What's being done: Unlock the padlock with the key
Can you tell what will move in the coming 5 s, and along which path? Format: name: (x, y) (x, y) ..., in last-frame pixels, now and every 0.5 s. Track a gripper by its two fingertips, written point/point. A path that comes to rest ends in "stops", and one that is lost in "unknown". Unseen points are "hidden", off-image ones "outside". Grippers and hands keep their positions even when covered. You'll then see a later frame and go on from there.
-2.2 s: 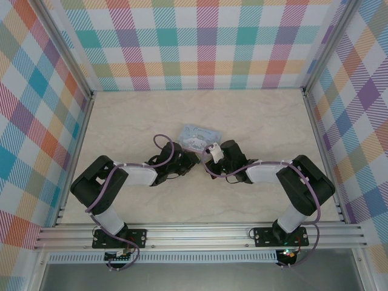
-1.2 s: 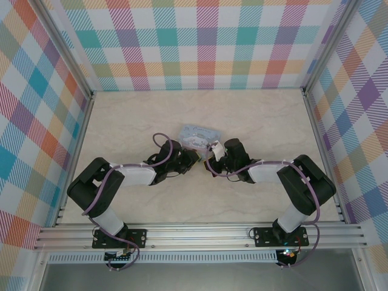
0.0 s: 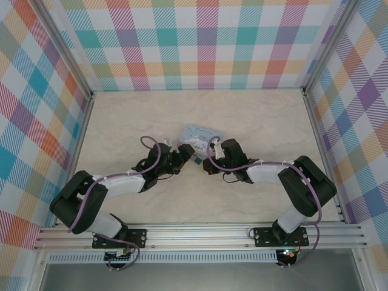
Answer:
robot's left gripper: (186, 161)/(194, 150) (184, 167)/(190, 158) (192, 168)/(195, 162) (194, 166)/(196, 161) (196, 165)/(196, 163) (195, 164)/(195, 164) (191, 161)/(191, 161) stops
robot's right gripper: (202, 164)/(202, 164) (202, 165)/(202, 166) (201, 167)/(201, 167) (200, 167)/(200, 167) (200, 168)/(200, 168) (202, 165)/(207, 167) (207, 164)/(217, 157) (203, 172)/(208, 158) (202, 169)/(204, 158) (199, 164)/(200, 160) (200, 163)/(200, 162)

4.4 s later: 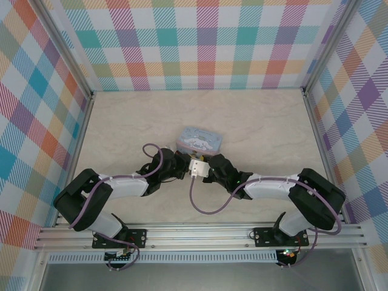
light blue cartoon tin box: (199, 144) (199, 142) (199, 141) (199, 144) (198, 145) (198, 143) (195, 142) (191, 140) (186, 138) stops
small silver key: hidden hidden hidden (199, 165) (196, 168) (192, 167) (193, 167) (191, 165) (189, 163) stops
robot's left gripper: (193, 159)/(193, 159) (193, 159)/(193, 158) (194, 157)/(194, 157) (192, 160)/(192, 160) (191, 163)/(191, 162) (188, 167)/(192, 162) (168, 159)/(176, 151) (156, 160)/(166, 151) (153, 155)/(162, 145) (164, 131)/(173, 122) (175, 125)/(182, 116)
robot's right gripper: (199, 164)/(201, 159) (200, 163)/(200, 162) (200, 161)/(200, 161) (200, 166)/(208, 158) (211, 162)/(222, 159) (209, 154)/(222, 156) (205, 143)/(217, 147) (196, 132)/(206, 135) (205, 124)/(217, 126) (200, 152)/(209, 154) (193, 158)/(199, 160)

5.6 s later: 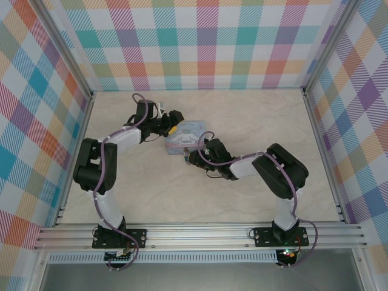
small silver key: (189, 163) (188, 163) (186, 162) (183, 162) (182, 165) stops
robot's left gripper: (176, 127)/(183, 119) (176, 127)/(184, 119) (177, 126)/(184, 118) (177, 126)/(184, 118) (176, 130)/(183, 122) (176, 138)/(183, 130) stops
robot's right gripper: (189, 158)/(194, 160) (188, 157)/(192, 159) (186, 156)/(189, 158) (186, 158)/(187, 159) (191, 160)/(198, 162) (195, 149)/(202, 152) (195, 156)/(202, 158) (189, 163)/(194, 166) (186, 162)/(189, 164) (185, 161)/(188, 163) (185, 161)/(186, 162)

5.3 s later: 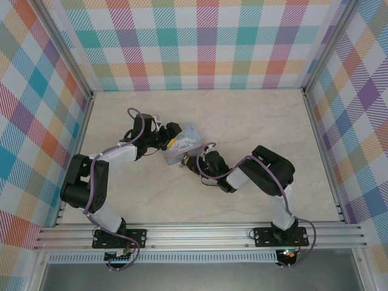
small blue padlock: (184, 161) (187, 160) (190, 157) (205, 153) (214, 151) (210, 167) (208, 177) (208, 183) stops
small silver key: (181, 165) (184, 165) (187, 161) (202, 158) (213, 158) (209, 175) (208, 184) (208, 189) stops
robot's left gripper: (175, 140)/(182, 131) (175, 143)/(182, 135) (175, 144)/(182, 136) (171, 141)/(181, 131) (141, 140)/(156, 132) (131, 164)/(145, 154) (132, 166)/(145, 156) (132, 167)/(146, 157) (124, 161)/(139, 148) (117, 158)/(133, 144) (110, 154)/(129, 144)
robot's right gripper: (187, 161)/(187, 161) (190, 160)/(190, 160) (194, 157)/(194, 157) (208, 155)/(208, 156) (217, 146)/(218, 146) (211, 167)/(212, 168) (208, 178)/(209, 179) (208, 178)/(214, 180) (229, 155)/(241, 157) (253, 151)/(274, 151) (254, 145)/(274, 144)

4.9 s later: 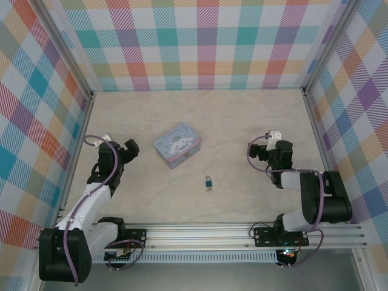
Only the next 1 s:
robot's left gripper: (112, 154)/(130, 143) (114, 152)/(134, 147) (125, 147)/(145, 146)

